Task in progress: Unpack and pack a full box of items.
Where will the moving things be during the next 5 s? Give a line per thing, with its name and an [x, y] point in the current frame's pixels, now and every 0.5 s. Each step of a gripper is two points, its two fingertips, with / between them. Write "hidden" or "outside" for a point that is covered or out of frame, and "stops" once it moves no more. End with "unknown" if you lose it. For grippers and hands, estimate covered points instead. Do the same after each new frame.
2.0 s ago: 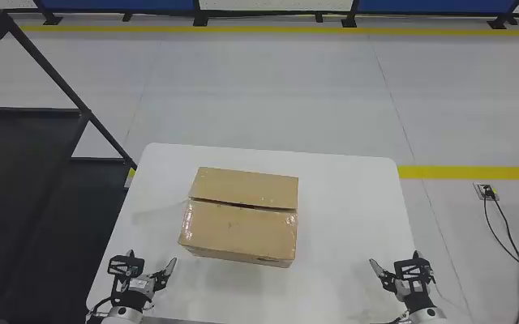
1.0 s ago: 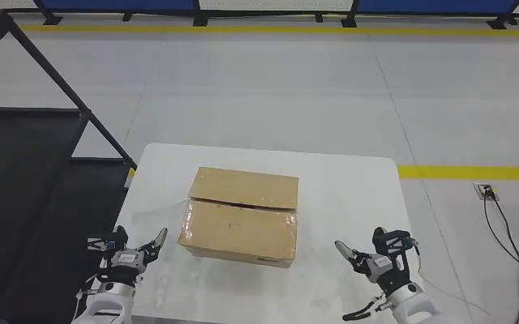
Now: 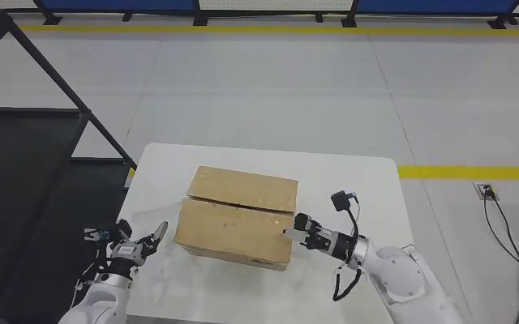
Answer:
robot's left gripper: [121, 223]/[168, 223] [122, 221]/[169, 221] [130, 218]/[172, 229] [151, 230]/[189, 256] [163, 231]/[201, 258] [177, 232]/[213, 262] [175, 232]/[212, 261] [172, 232]/[209, 261] [170, 232]/[207, 259] [176, 228]/[213, 257] [168, 231]/[206, 257]
robot's right gripper: [285, 232]/[295, 220] [304, 249]/[292, 229] [288, 304]/[279, 263] [293, 262]/[291, 242] [291, 218]/[289, 225] [287, 191]/[287, 206] [277, 190]/[282, 206] [280, 164]/[285, 182] [276, 147]/[283, 162] [274, 127]/[281, 150] [262, 126]/[282, 150]

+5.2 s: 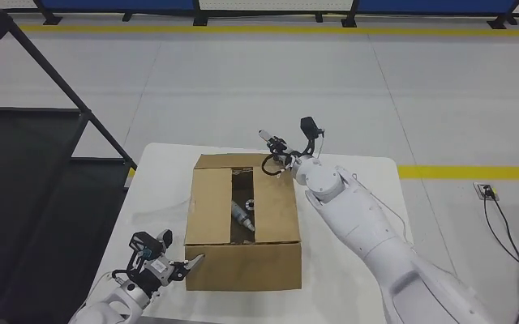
robot's left gripper: [167, 230]/[205, 256] [163, 228]/[201, 253] [127, 224]/[169, 238] [134, 228]/[175, 245] [156, 227]/[198, 251] [151, 217]/[196, 227] [122, 230]/[162, 227] [120, 236]/[159, 230] [84, 219]/[132, 219] [183, 196]/[226, 218] [241, 206]/[273, 225]
robot's right gripper: [260, 131]/[280, 154] [259, 132]/[280, 154] [227, 155]/[246, 173] [213, 179]/[236, 195] [202, 163]/[216, 189] [186, 164]/[198, 191] [224, 140]/[226, 168] [251, 129]/[245, 157] [270, 128]/[260, 154] [332, 136]/[311, 157] [375, 149]/[346, 169]

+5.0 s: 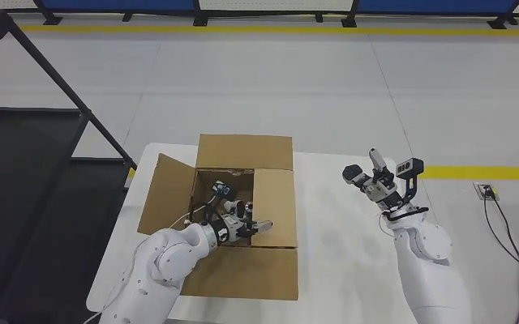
brown cardboard box: [241, 217] [245, 218] [248, 219] [252, 220] [261, 223] [272, 225] [281, 227] [278, 227] [269, 227] [261, 227] [258, 228]
small wire spool: [251, 207] [254, 208] [257, 209] [259, 210] hidden hidden hidden [283, 216] [276, 217] [267, 218] [264, 219]
white plastic bottle: [238, 216] [241, 217] [244, 218] [247, 219] [252, 221] [262, 223] [269, 225] [264, 226] [258, 227] [248, 230] [241, 236]
robot's left gripper: [241, 206]/[273, 225] [257, 201]/[288, 223] [258, 197]/[291, 215] [256, 217]/[287, 233] [272, 210]/[304, 229] [306, 209]/[347, 241] [301, 204]/[343, 232] [298, 207]/[338, 235] [296, 207]/[335, 234] [287, 206]/[325, 231] [288, 213]/[325, 243]
robot's right gripper: [375, 149]/[346, 169] [385, 149]/[354, 169] [394, 151]/[362, 170] [389, 145]/[358, 165] [397, 149]/[365, 169] [438, 153]/[395, 169] [379, 171]/[357, 192] [355, 181]/[345, 203] [340, 197]/[327, 217] [327, 194]/[313, 216] [344, 177]/[324, 199]

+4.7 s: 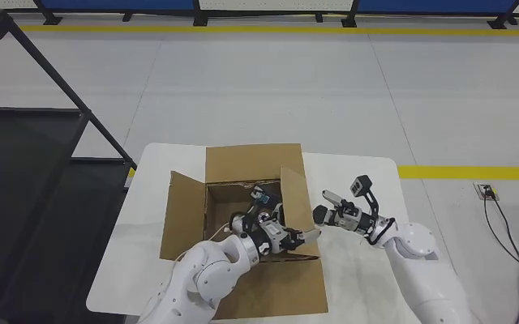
aerosol spray can: hidden [277, 227] [277, 227] [277, 227] [277, 227] [277, 227] [277, 227] [277, 227] [277, 227] [276, 223] [316, 192]
robot's left gripper: [284, 208]/[322, 234] [295, 217]/[333, 251] [314, 223]/[355, 266] [324, 226]/[365, 269] [315, 209]/[358, 251] [214, 185]/[262, 218] [94, 213]/[134, 216] [90, 217]/[128, 219] stops
robot's right gripper: [325, 191]/[313, 214] [355, 174]/[331, 196] [395, 168]/[358, 186] [431, 167]/[383, 179] [431, 160]/[383, 173] [384, 142]/[350, 155] [277, 173]/[289, 181] [245, 215]/[277, 199] [260, 236]/[297, 211] [266, 230]/[283, 219] [292, 191]/[305, 187]

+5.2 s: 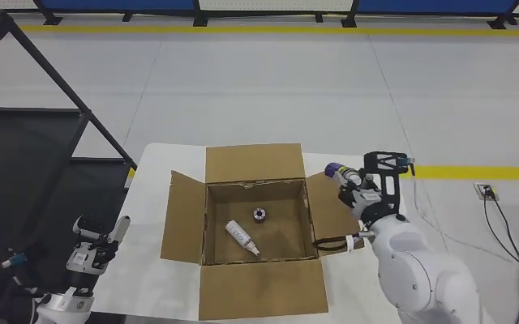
aerosol spray can: [343, 174] [383, 210] [380, 212] [377, 215] stops
small wire spool: [259, 215] [259, 215] [259, 215] [259, 215] [259, 215] [259, 216] [258, 217] [271, 209] [307, 185] [375, 233] [377, 245]
robot's right gripper: [338, 173]/[352, 174] [382, 202]/[395, 206] [371, 210]/[390, 216] [371, 177]/[420, 197] [254, 208]/[301, 185] [237, 225]/[275, 204] [240, 220]/[275, 206] [248, 209]/[255, 206] [301, 180]/[311, 179] [390, 234]/[400, 237] [371, 243]/[379, 246]

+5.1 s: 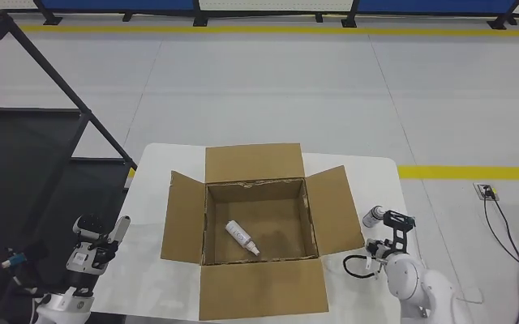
white plastic bottle: [242, 238] [242, 238] [242, 238] [242, 238] [242, 238] [243, 239] [237, 229] [290, 200] [332, 206] [369, 222] [391, 231]
robot's right gripper: [371, 241]/[379, 244] [360, 233]/[378, 240] [375, 186]/[424, 208] [242, 213]/[286, 189] [226, 248]/[259, 217] [229, 246]/[257, 222] [232, 230]/[239, 224] [265, 201]/[275, 197] [394, 207]/[404, 210] [384, 230]/[393, 234] [378, 227]/[392, 233]

